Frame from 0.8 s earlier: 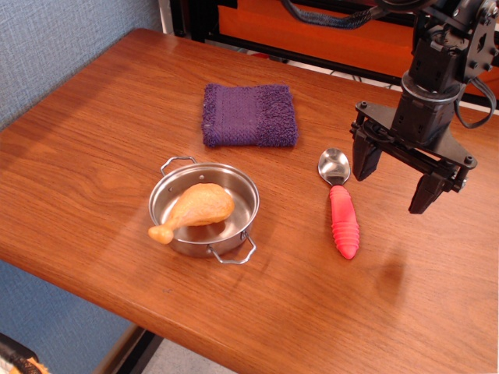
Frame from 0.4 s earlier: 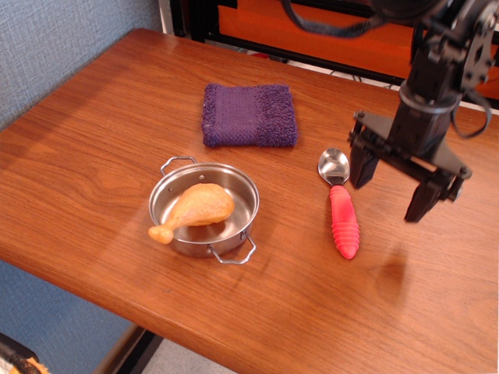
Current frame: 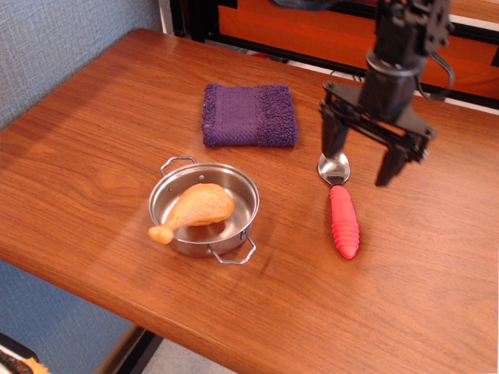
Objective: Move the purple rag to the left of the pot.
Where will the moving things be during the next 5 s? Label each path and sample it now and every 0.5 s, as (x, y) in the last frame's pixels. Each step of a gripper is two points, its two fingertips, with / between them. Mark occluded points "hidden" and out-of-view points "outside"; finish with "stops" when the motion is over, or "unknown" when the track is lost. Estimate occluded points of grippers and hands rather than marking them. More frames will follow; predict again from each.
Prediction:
purple rag: (249, 115) (249, 115) (249, 115) (247, 115) (233, 116) (195, 120) (147, 133) (117, 153) (103, 164) (97, 168) (96, 168)
black robot gripper: (330, 157)/(380, 185) (266, 113)/(319, 128) (232, 104)/(282, 109) (228, 117)/(275, 121) (212, 116)/(256, 124) (174, 118)/(214, 131) (124, 130)/(162, 146) (94, 149)/(132, 166) (79, 160)/(118, 178) (74, 141)/(120, 158) (76, 117)/(126, 135)

